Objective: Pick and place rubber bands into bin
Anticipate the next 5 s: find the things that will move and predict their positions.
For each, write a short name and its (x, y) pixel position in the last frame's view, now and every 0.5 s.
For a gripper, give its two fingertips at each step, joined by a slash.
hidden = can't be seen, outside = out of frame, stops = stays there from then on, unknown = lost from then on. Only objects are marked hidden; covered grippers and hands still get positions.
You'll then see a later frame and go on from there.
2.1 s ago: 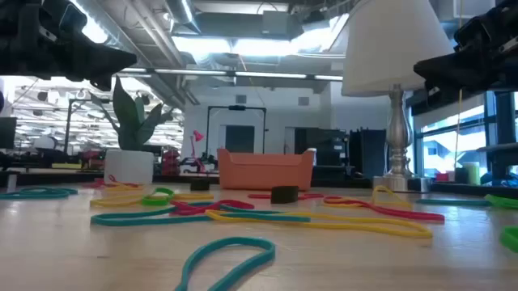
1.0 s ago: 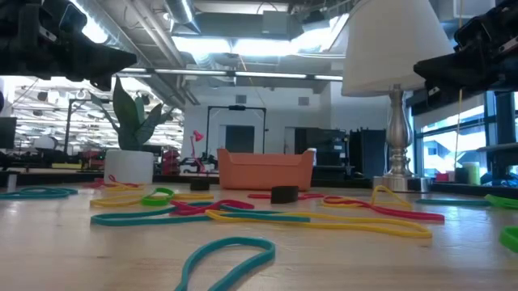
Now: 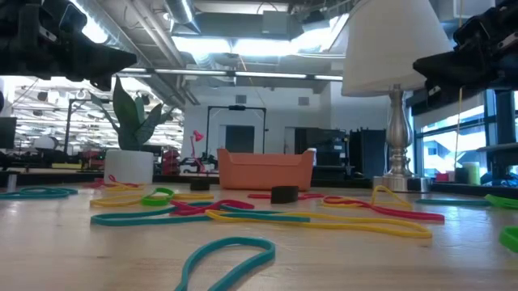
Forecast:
teal rubber band: (456, 202) (456, 202) (456, 202) (456, 202) (456, 202) (456, 179) (456, 156) (395, 105) (296, 100) hidden hidden
robot's right gripper: (416, 62)/(413, 64) (384, 17)/(384, 17) (415, 107)/(415, 107) (467, 165)/(465, 165) (467, 194)/(465, 192) (478, 217)/(475, 214) (447, 145)/(447, 145) (375, 66)/(376, 66) (282, 69)/(282, 69) (259, 156)/(259, 156) (259, 181)/(259, 181)

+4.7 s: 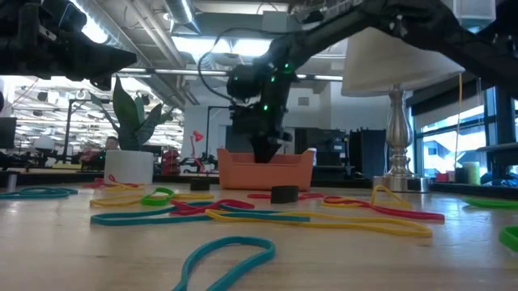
robot's left gripper: (135, 58)/(135, 58) (135, 58)/(135, 58) (135, 58)/(135, 58) (135, 58)/(135, 58) (135, 59)/(135, 59) (136, 58)/(136, 58) (137, 61)/(137, 61) (141, 73)/(141, 73) (147, 68)/(147, 68) (81, 75)/(81, 75) outside
robot's right gripper: (257, 173)/(257, 173) (260, 182)/(261, 182) (260, 173)/(266, 173) (257, 154)/(263, 155) (256, 141)/(261, 142) (268, 94)/(268, 94) (295, 97)/(295, 97) (348, 81)/(349, 81) (418, 110)/(418, 110) (443, 119)/(442, 120) (443, 115)/(443, 116)

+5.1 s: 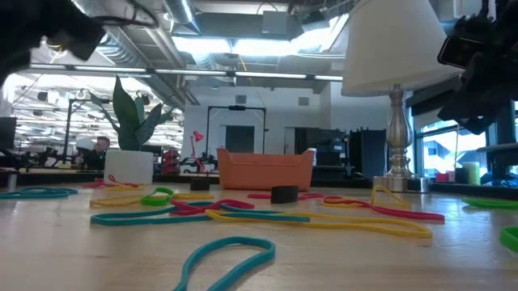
black rubber band: hidden hidden hidden hidden hidden (107, 99) (214, 118) (274, 156) hidden hidden hidden
robot's left gripper: outside outside outside outside outside (163, 87)/(163, 87) (275, 90)/(275, 90) (274, 168)/(274, 168) (278, 170)/(277, 172) (275, 158)/(275, 161) (276, 111)/(277, 111)
robot's right gripper: (443, 115)/(443, 116) (443, 115)/(442, 115) (443, 115)/(442, 116) (443, 116)/(442, 117) (443, 117)/(442, 118) (444, 119)/(443, 120) (422, 120)/(422, 121) (408, 125)/(408, 125) (401, 127)/(401, 128) stops

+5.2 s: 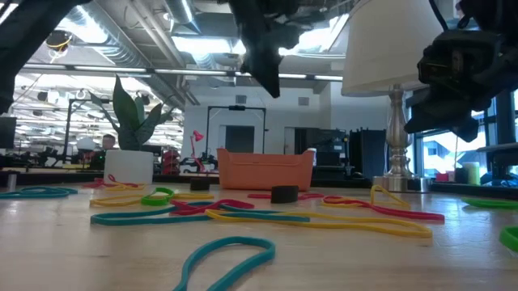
yellow rubber band: (325, 223) (325, 223) (325, 223) (325, 223) (325, 223) (323, 204) (316, 156) (310, 108) (294, 73) (256, 86) (246, 120)
robot's left gripper: (277, 96)/(277, 96) (276, 100)/(276, 100) (219, 104)/(219, 104) (136, 95)/(136, 95) (111, 90)/(110, 90) (108, 92)/(108, 92) (108, 92)/(108, 92) (108, 92)/(108, 92) (109, 92)/(109, 92) (114, 90)/(114, 90) (137, 92)/(137, 92)
robot's right gripper: (406, 130)/(406, 130) (417, 135)/(417, 136) (405, 95)/(405, 95) (335, 26)/(335, 26) (329, 100)/(329, 104) (340, 215)/(337, 208) (340, 243)/(339, 242) (314, 54)/(314, 54) (300, 3)/(300, 3) (248, 34)/(248, 34) (249, 95)/(249, 95)

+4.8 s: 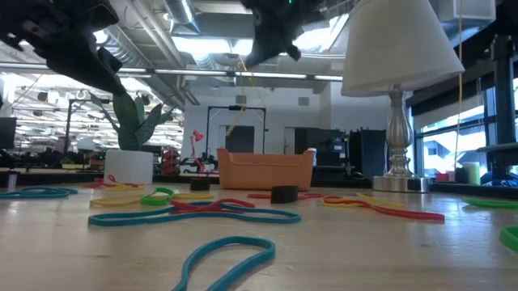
yellow rubber band: (243, 95) (250, 145) hidden hidden hidden hidden hidden hidden hidden hidden hidden
robot's left gripper: (125, 92)/(125, 92) (141, 91)/(141, 91) (141, 91)/(141, 91) (141, 92)/(141, 91) (129, 89)/(129, 89) (128, 70)/(128, 70) (176, 52)/(176, 52) (191, 48)/(191, 48) outside outside outside
robot's right gripper: (246, 68)/(246, 68) (249, 141)/(249, 141) (252, 167)/(253, 167) (264, 151)/(268, 152) (282, 111)/(282, 111) (365, 91)/(365, 91) (476, 108)/(475, 108) outside outside/(516, 111) (506, 109)/(505, 110) (504, 109)/(503, 110)

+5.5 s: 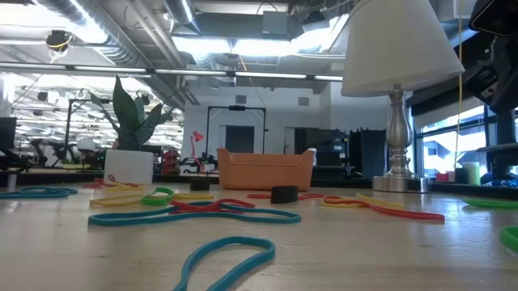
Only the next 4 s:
red rubber band: hidden (148, 85) (243, 109) (251, 125) (260, 158) (261, 162) hidden hidden hidden
robot's left gripper: outside (149, 2)/(149, 2) (242, 70)/(242, 70) (261, 98)/(261, 98) (261, 156)/(261, 156) (253, 163)/(254, 163) (248, 158)/(251, 159) (263, 125)/(267, 123) (280, 103)/(280, 103)
robot's right gripper: (503, 109)/(502, 110) (489, 108)/(488, 108) (450, 104)/(450, 105) (403, 105)/(403, 106) (380, 104)/(380, 104) (377, 105)/(377, 106) (383, 112)/(383, 112) (390, 119)/(390, 120) (391, 120)/(391, 120)

